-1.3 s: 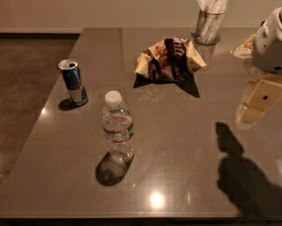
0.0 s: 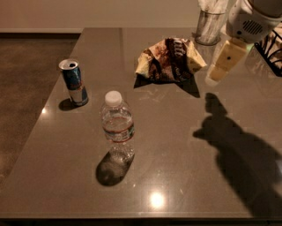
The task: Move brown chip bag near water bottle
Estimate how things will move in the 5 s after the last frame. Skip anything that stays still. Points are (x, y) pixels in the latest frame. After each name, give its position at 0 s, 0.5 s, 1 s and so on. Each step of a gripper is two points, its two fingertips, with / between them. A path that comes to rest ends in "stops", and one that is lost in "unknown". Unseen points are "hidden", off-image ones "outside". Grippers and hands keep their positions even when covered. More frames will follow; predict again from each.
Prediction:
brown chip bag: (170, 61) (170, 61) (170, 61) (170, 61) (169, 62) (169, 68) (166, 77) (162, 88) (158, 99) (158, 101) (158, 103)
robot gripper: (210, 83)/(222, 30) (193, 67)/(207, 29) (177, 63)/(197, 33) (173, 65)/(190, 40) (177, 64)/(183, 49) (178, 65)/(182, 55) (175, 71)/(178, 62) (172, 82)/(174, 72) (167, 92)/(170, 82) (167, 98)/(169, 81) (167, 103)/(169, 80)

